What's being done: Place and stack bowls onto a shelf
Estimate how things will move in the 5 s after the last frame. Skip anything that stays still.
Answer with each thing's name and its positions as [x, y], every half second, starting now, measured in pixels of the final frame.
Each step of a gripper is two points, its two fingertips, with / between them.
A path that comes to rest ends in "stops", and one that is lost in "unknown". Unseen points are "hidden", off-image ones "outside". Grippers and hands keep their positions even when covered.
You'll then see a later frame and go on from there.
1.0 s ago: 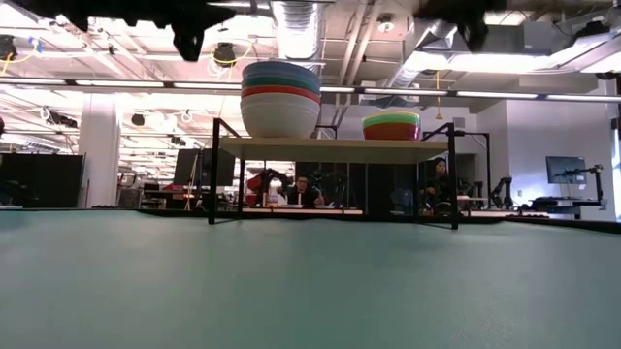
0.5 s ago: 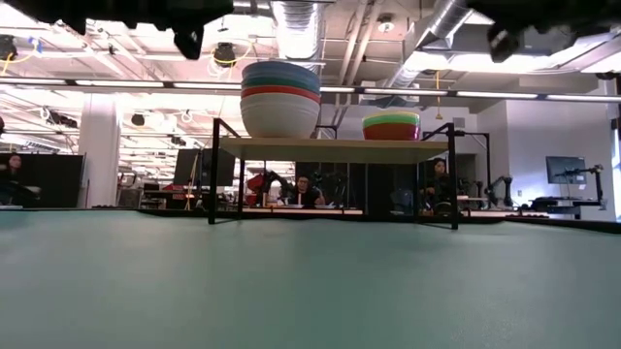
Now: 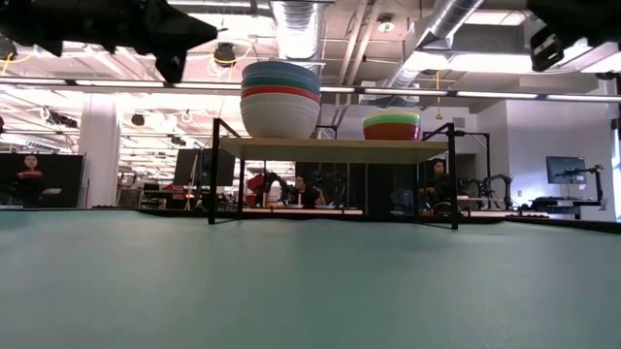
left gripper: [217, 32]/[176, 83] [176, 39]/[142, 80] [178, 41]/[143, 76] [196, 44]/[161, 78] [182, 31]/[151, 70] [160, 44]/[132, 90] [158, 62]/[129, 109] [158, 66]/[130, 113] [159, 70]/[131, 117] [159, 77]/[129, 123] [159, 86]/[128, 130]
right gripper: [527, 3]/[537, 71] [519, 18]/[533, 88] [510, 34]/[529, 98] [505, 39]/[527, 99] [505, 39]/[527, 99] [505, 44]/[527, 103] [503, 54]/[527, 111] [500, 66]/[525, 119] [496, 77]/[523, 127] stops

